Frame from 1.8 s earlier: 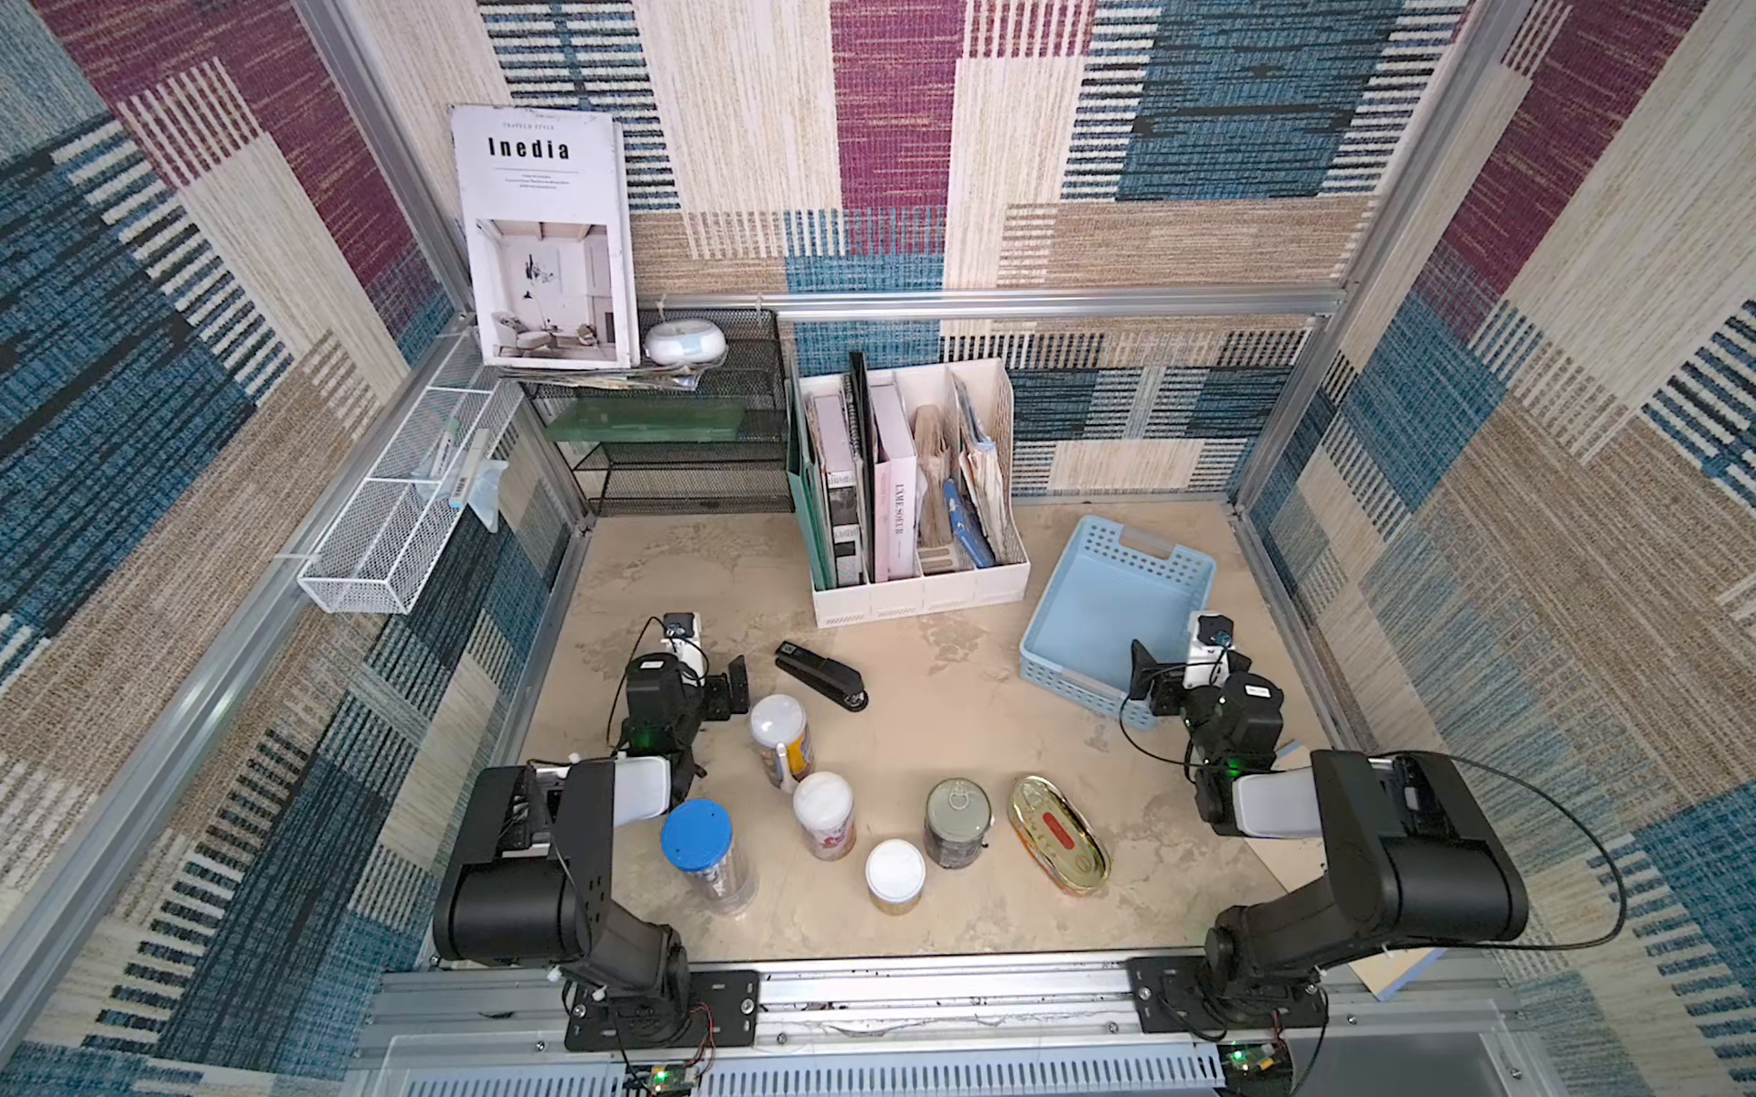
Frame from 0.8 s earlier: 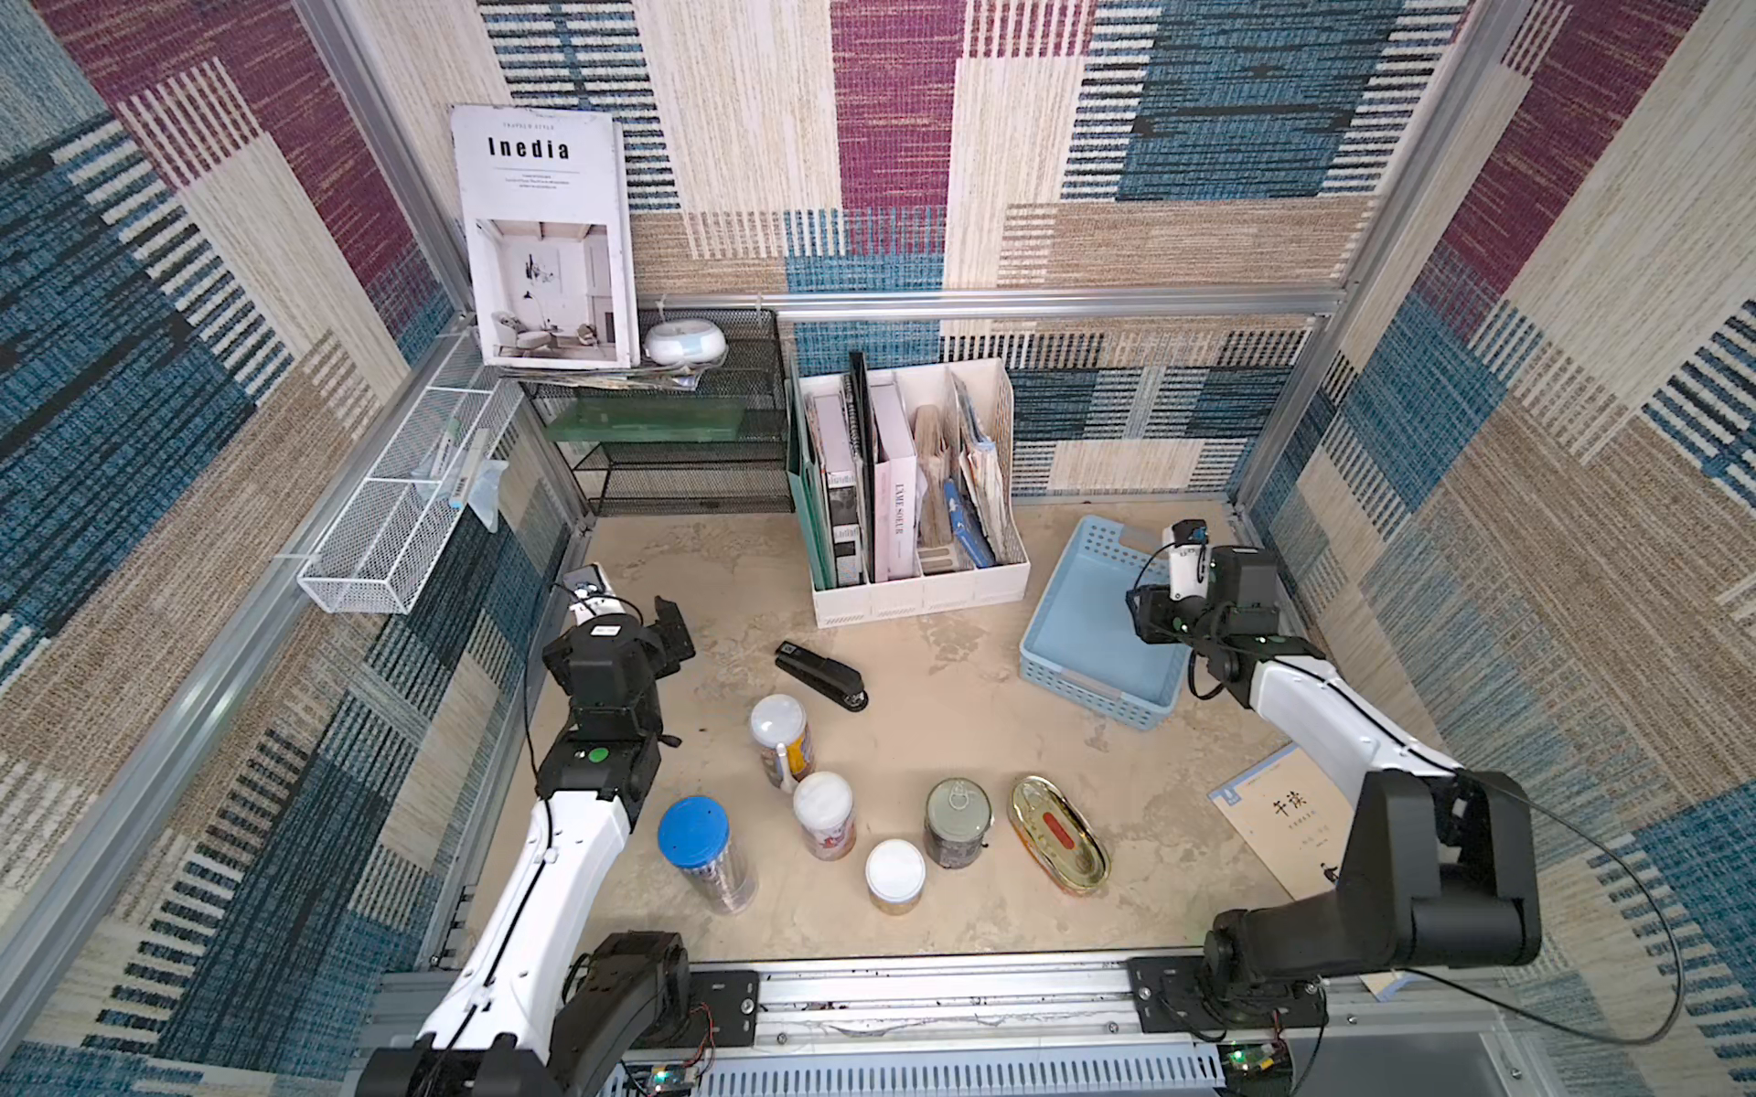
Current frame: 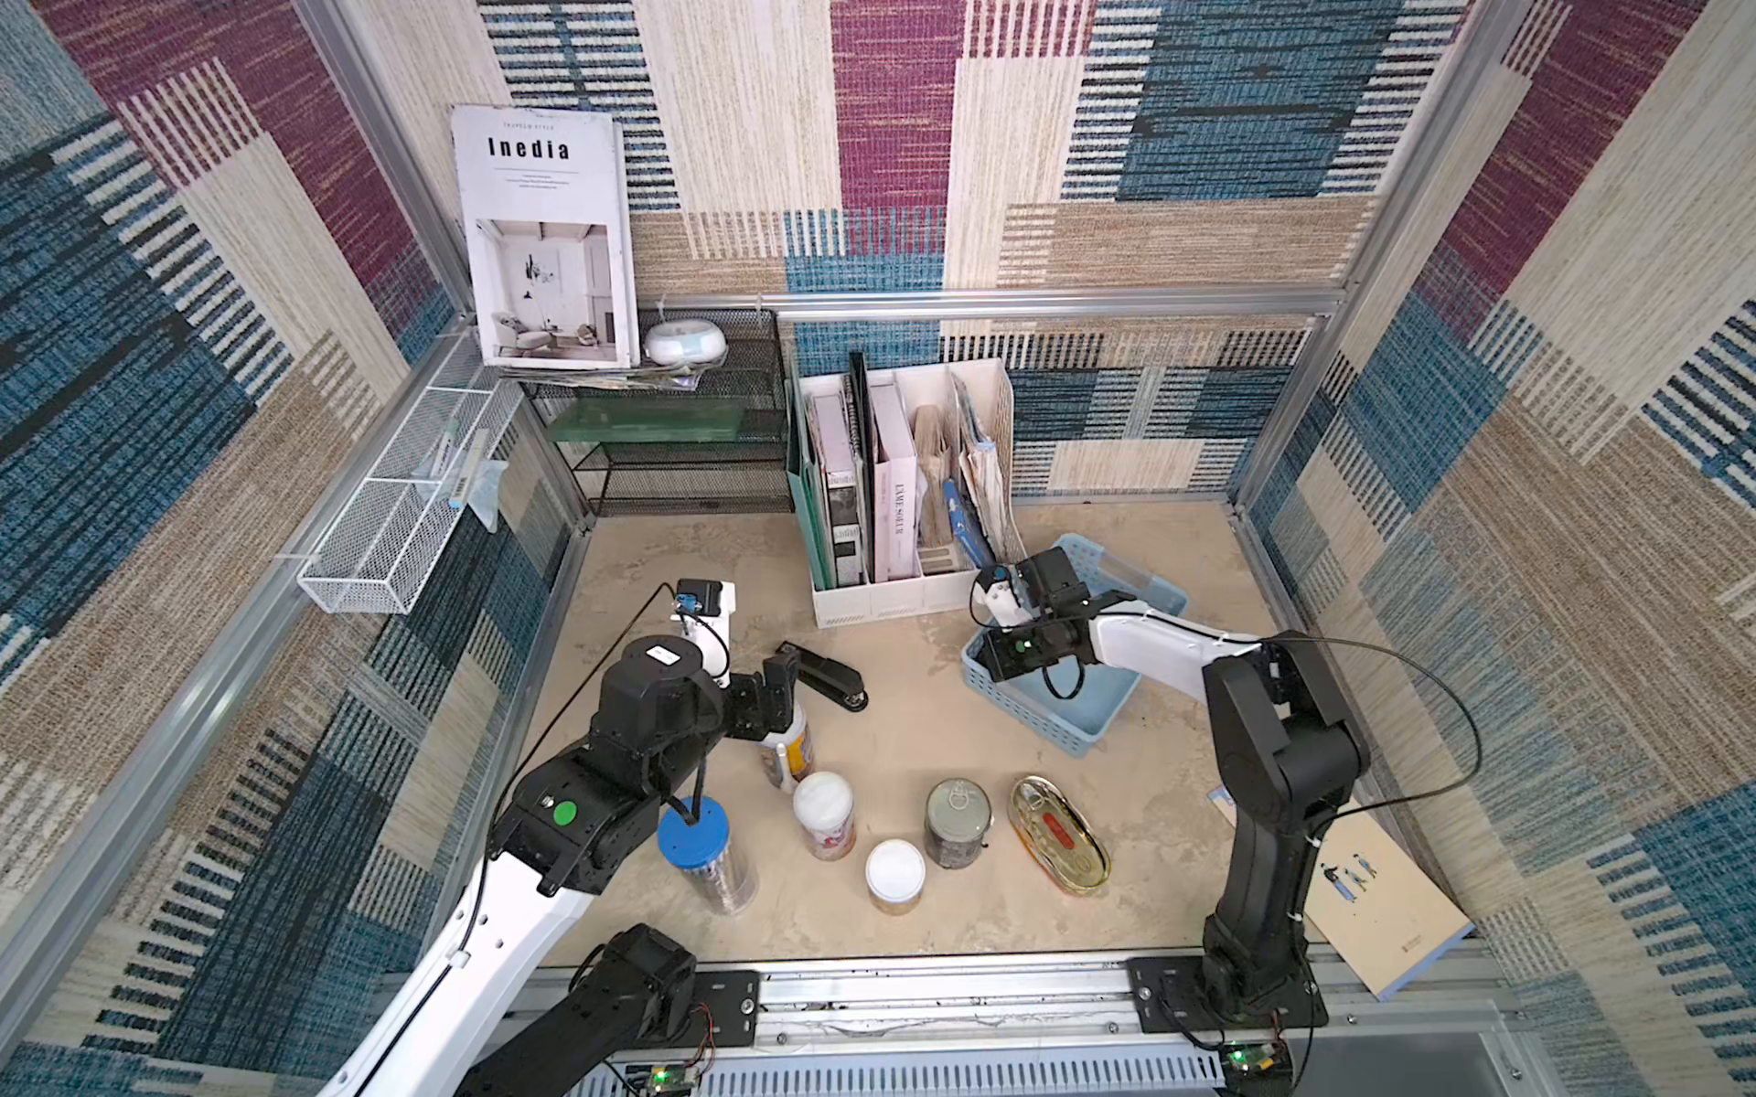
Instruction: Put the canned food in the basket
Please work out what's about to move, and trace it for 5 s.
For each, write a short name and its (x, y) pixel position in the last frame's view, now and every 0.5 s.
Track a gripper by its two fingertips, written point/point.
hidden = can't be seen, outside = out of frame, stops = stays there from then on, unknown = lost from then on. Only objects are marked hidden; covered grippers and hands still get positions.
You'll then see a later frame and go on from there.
light blue plastic basket: (1076, 644) (996, 675) stops
robot's left gripper: (725, 649)/(797, 656) (715, 680)/(788, 688) (734, 696)/(804, 708) (805, 696)/(870, 722) (807, 699)/(872, 726) (801, 694)/(869, 722) (796, 694)/(869, 726) (829, 725)/(890, 770) (793, 720)/(867, 750) (768, 752)/(845, 779) (769, 770)/(845, 801)
robot's right gripper: (977, 661)/(979, 660) (885, 643)/(887, 643) (895, 621)/(911, 618) (1047, 616)/(1076, 613) (1064, 636)/(1086, 633) (1075, 680)/(1087, 680) (1067, 665)/(1111, 667) (991, 749)/(1036, 725) (942, 809)/(992, 778) (930, 827)/(982, 793) (922, 817)/(973, 786)

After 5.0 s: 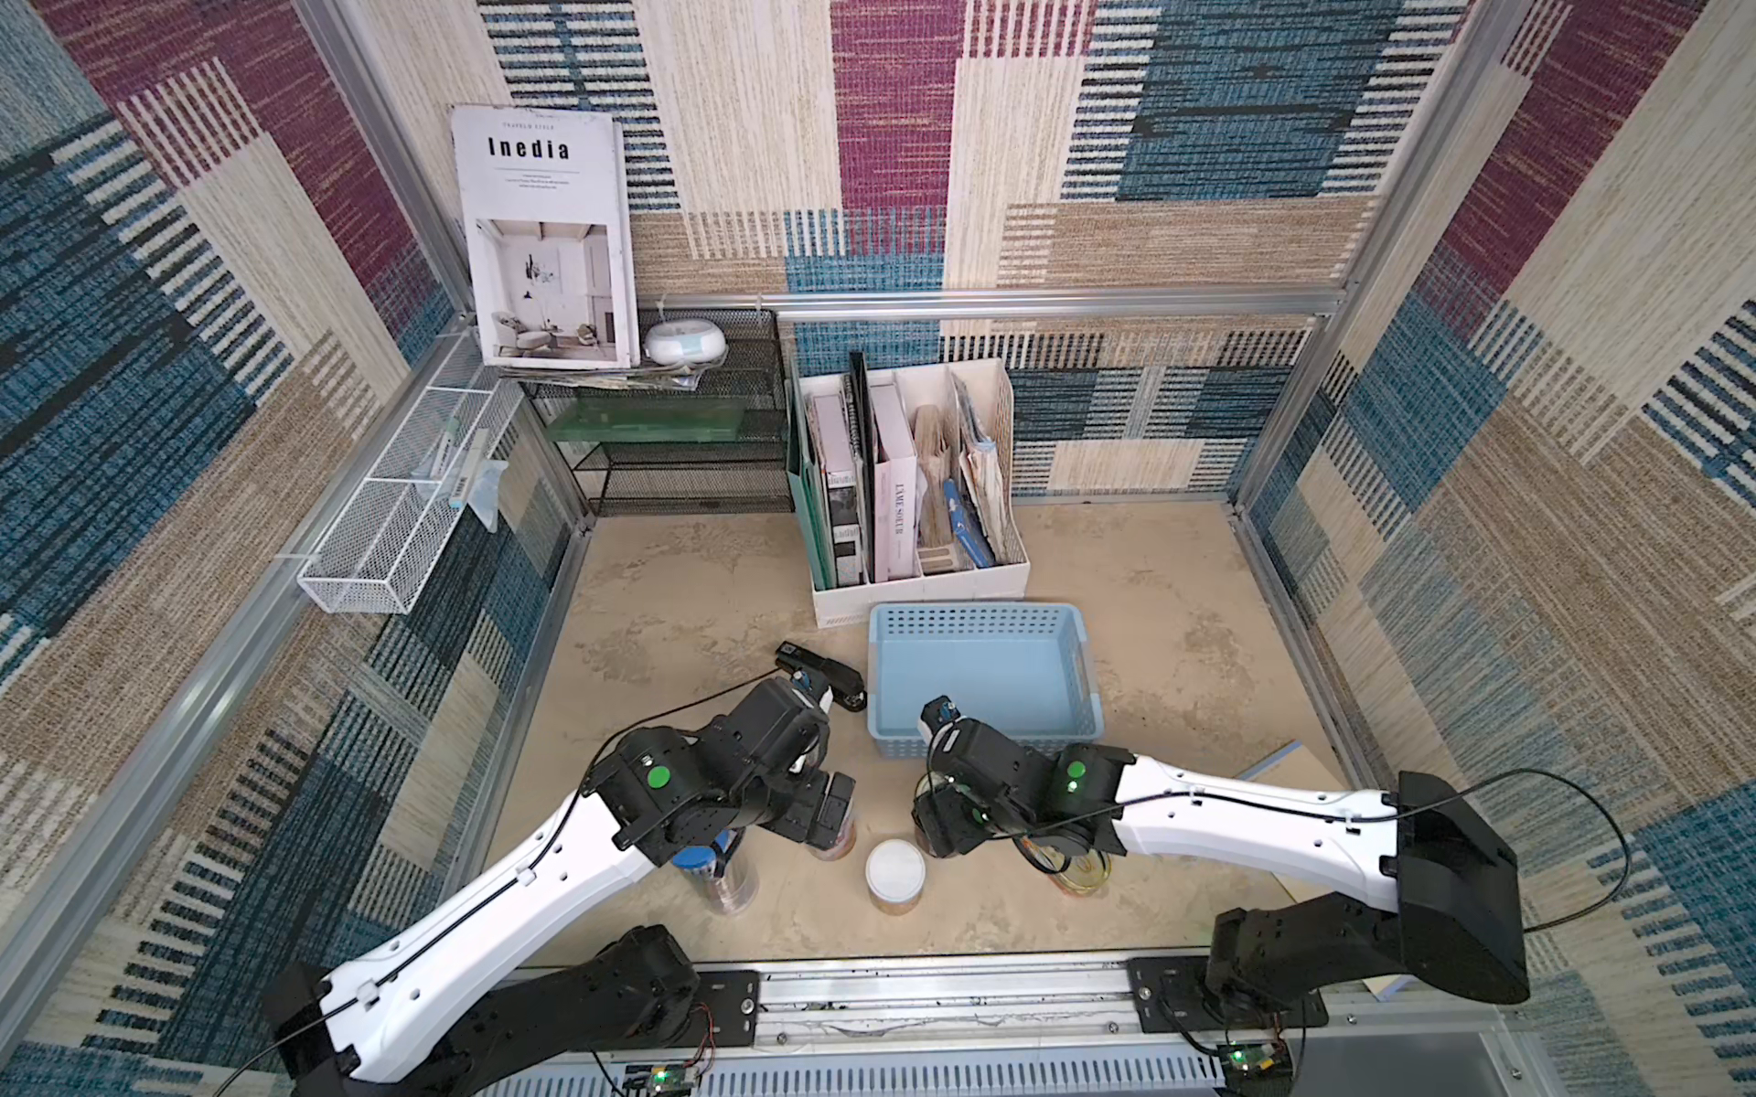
dark round metal can: (952, 820) (955, 808) (964, 758) (985, 677) (1007, 655) (1029, 634) (1033, 635) stops
robot's left gripper: (770, 772)/(846, 802) (779, 786)/(852, 817) (787, 800)/(860, 831) (785, 804)/(860, 834) (784, 804)/(857, 834) (784, 804)/(853, 832) (787, 810)/(848, 836) (793, 814)/(842, 836) (791, 813)/(847, 838) (793, 792)/(866, 823) (814, 772)/(869, 796)
robot's right gripper: (921, 817)/(973, 785) (938, 817)/(991, 786) (933, 771)/(987, 737) (974, 656)/(1032, 629) (993, 623)/(1046, 604) (1009, 615)/(1060, 601) stops

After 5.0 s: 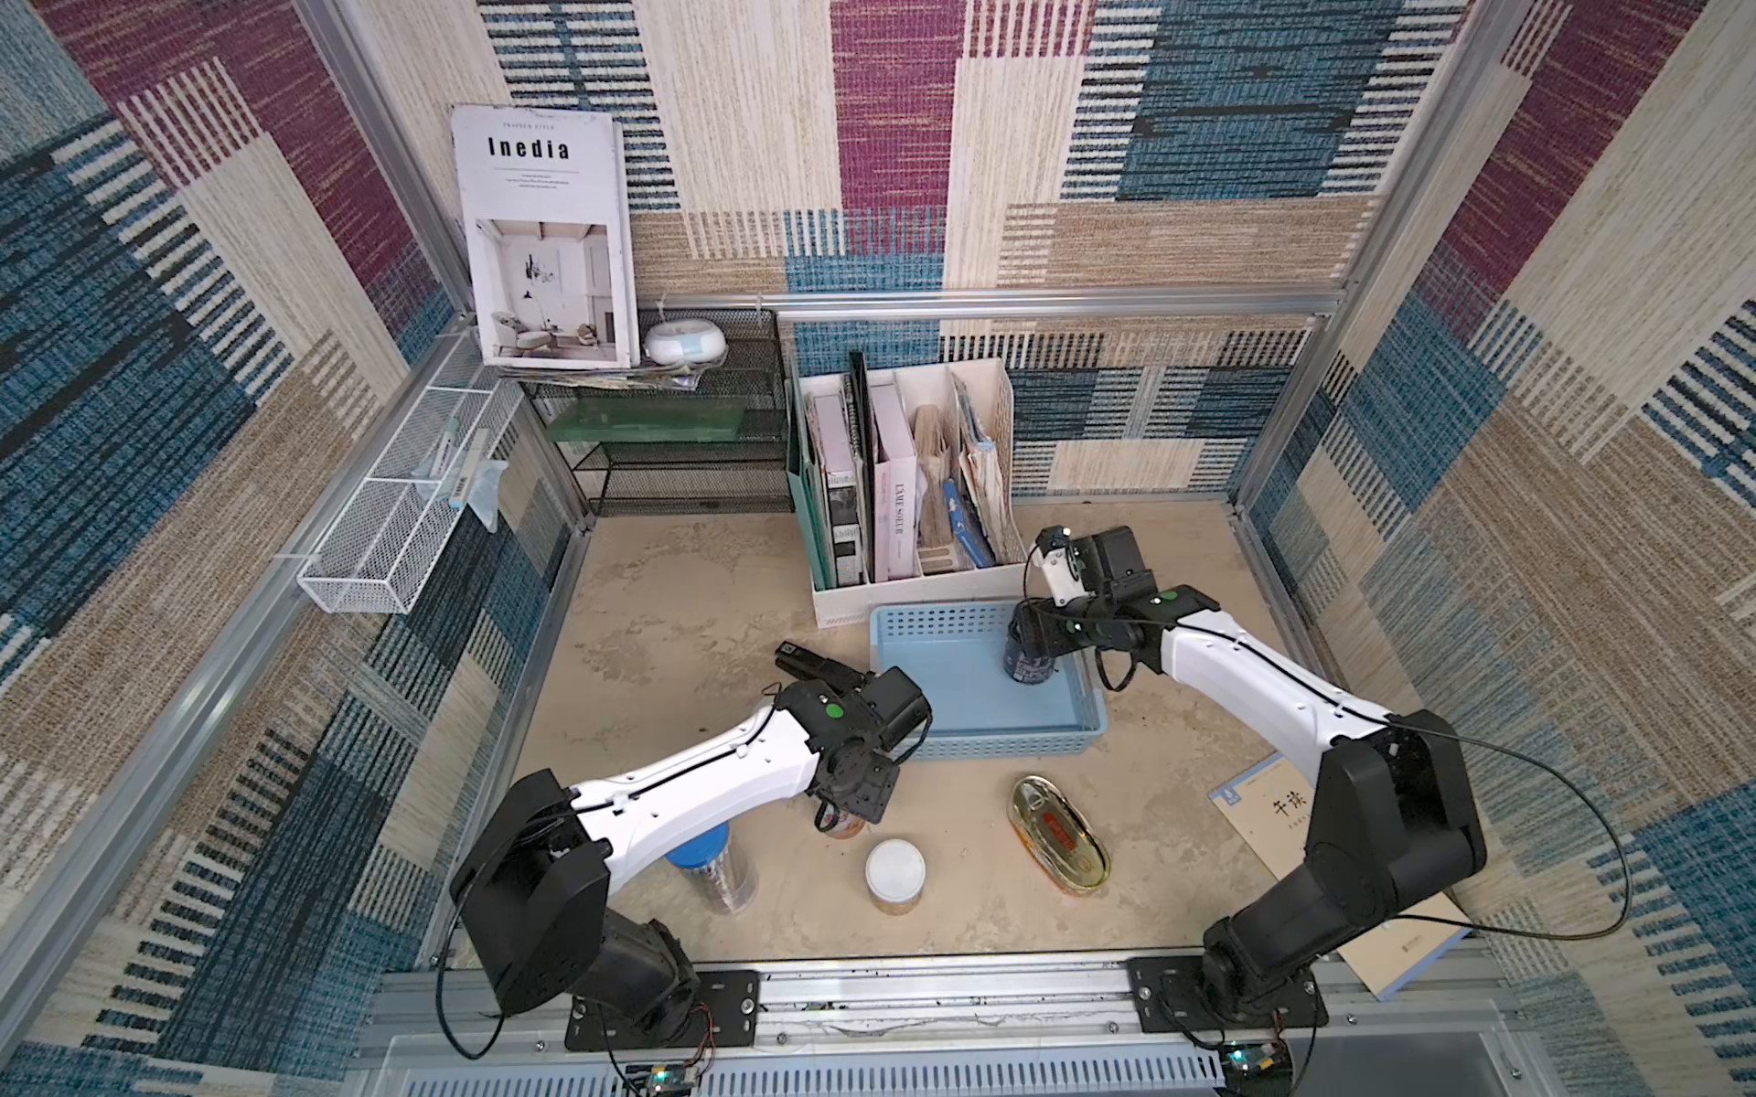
pink can with white lid: (848, 798) (847, 797) (864, 767) (906, 703) (912, 664) (915, 635) (905, 644) stops
robot's left gripper: (813, 772)/(870, 796) (818, 773)/(868, 794) (823, 751)/(876, 772) (894, 659)/(945, 685) (912, 612)/(958, 636) (894, 613)/(937, 633) (888, 623)/(931, 642) (882, 625)/(933, 646) (875, 613)/(941, 637) (867, 607)/(938, 628) (784, 667)/(860, 693)
robot's right gripper: (1012, 628)/(1062, 614) (1018, 623)/(1071, 607) (1014, 611)/(1067, 595) (1038, 606)/(1096, 592) (1053, 663)/(1097, 657) (1051, 697)/(1078, 693) (1044, 700)/(1059, 698) (1041, 691)/(1054, 689) (1038, 685)/(1051, 683) (1029, 672)/(1051, 668) (1007, 683)/(1056, 670)

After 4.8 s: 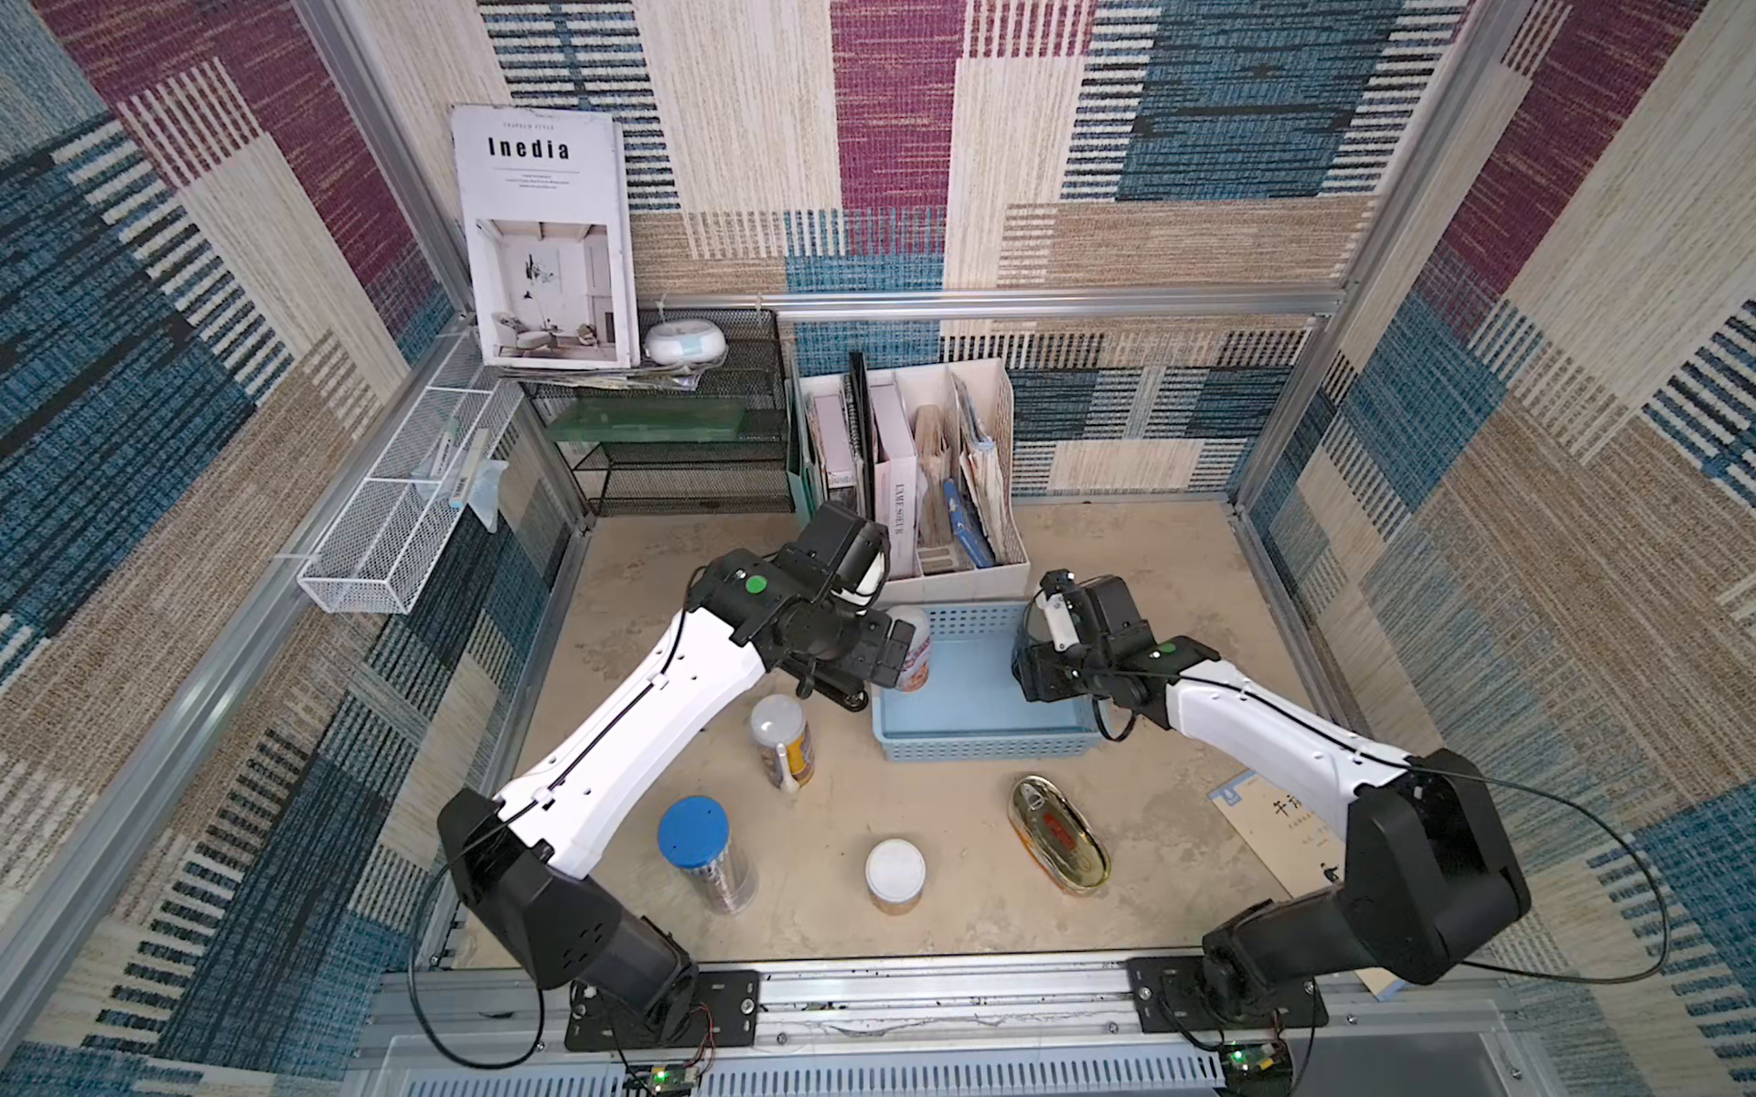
yellow can with white lid: (782, 740) (782, 740) (782, 740) (782, 740) (793, 738) (796, 740) (799, 754) (826, 727) (873, 705) (913, 683) (919, 685)
robot's left gripper: (825, 631)/(900, 657) (751, 709)/(828, 727) (734, 735)/(809, 750) (748, 741)/(810, 753) (753, 736)/(802, 747) (757, 737)/(806, 749) (761, 748)/(809, 761) (782, 721)/(832, 741) (822, 693)/(871, 718) (883, 657)/(928, 686) (895, 666)/(935, 697)
robot's right gripper: (1015, 669)/(1062, 659) (1006, 709)/(1056, 694) (1038, 731)/(1091, 718) (1044, 746)/(1098, 735) (1041, 748)/(1094, 737) (1039, 752)/(1091, 741) stops

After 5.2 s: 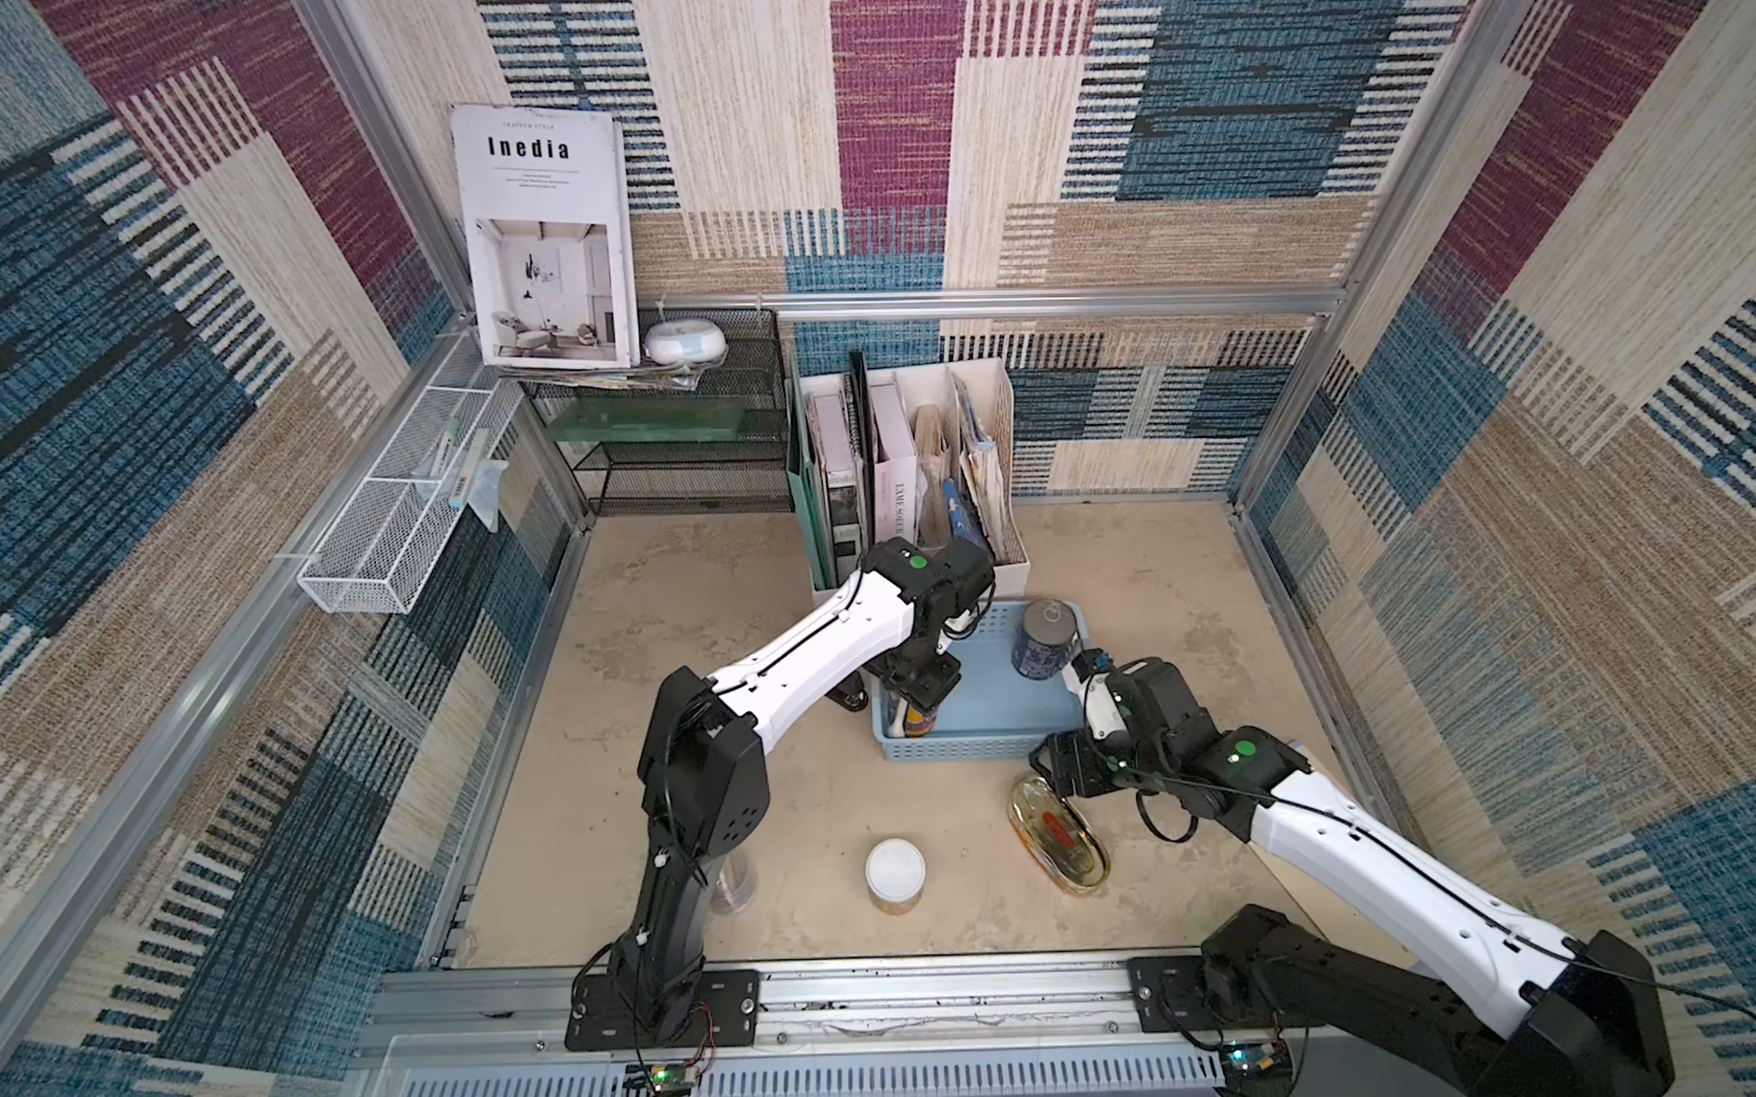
gold oval fish tin: (1059, 834) (1059, 834) (1059, 834) (1059, 834) (1059, 834) (1059, 834) (1056, 834) (1054, 834) (1043, 802) (1022, 737) (1005, 692)
robot's left gripper: (886, 676)/(925, 706) (873, 683)/(912, 711) (856, 664)/(917, 704) (853, 650)/(924, 690) (835, 676)/(907, 716) (835, 678)/(906, 718) (830, 681)/(901, 721) (823, 683)/(894, 723) (816, 688)/(887, 729) (795, 699)/(867, 737) (785, 720)/(859, 756)
robot's right gripper: (1031, 760)/(1082, 750) (1030, 760)/(1081, 750) (1018, 748)/(1071, 732) (1025, 835)/(1083, 814) (1025, 840)/(1094, 815) (1018, 840)/(1088, 814) (1031, 845)/(1084, 827) (1025, 846)/(1074, 830) (1015, 812)/(1064, 799) (989, 747)/(1042, 734) (974, 674)/(1023, 662)

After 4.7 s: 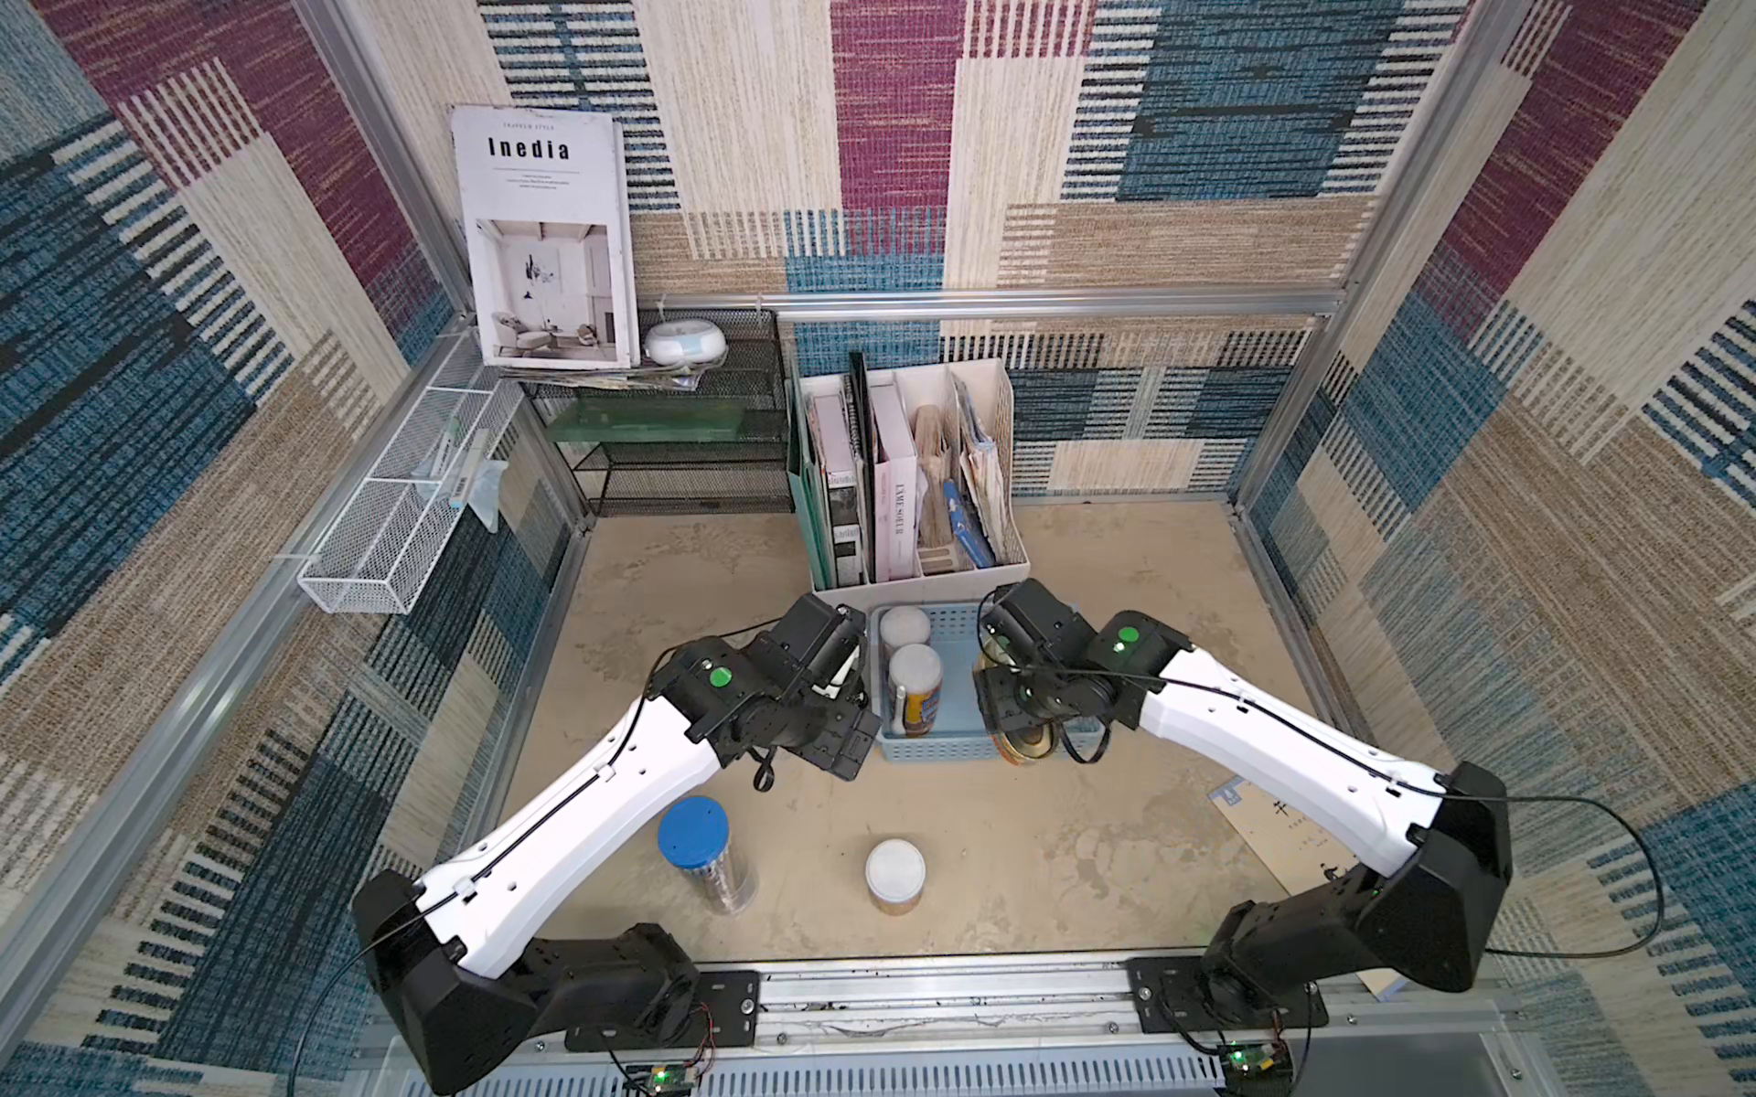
gold oval fish tin: (1013, 705) (1000, 684) (990, 674) (983, 680) stops
short can with white lid: (895, 875) (895, 875) (895, 875) (895, 875) (895, 875) hidden hidden hidden (895, 875) (901, 866) (967, 804)
robot's left gripper: (789, 705)/(862, 742) (784, 731)/(856, 766) (778, 748)/(851, 781) (777, 753)/(851, 787) (780, 767)/(854, 802) (819, 825)/(885, 887) (845, 837)/(912, 896) (851, 843)/(918, 896) (859, 853)/(921, 901) (878, 848)/(924, 885) (946, 788)/(993, 830)
robot's right gripper: (984, 704)/(1036, 692) (961, 668)/(1008, 657) (958, 678)/(1004, 670) (948, 688)/(1001, 682) (944, 662)/(1011, 657) (953, 643)/(1022, 628) (996, 676)/(1068, 657) (1005, 685)/(1077, 665) (1006, 692)/(1077, 671) (1017, 700)/(1089, 679) (1047, 678)/(1124, 666)

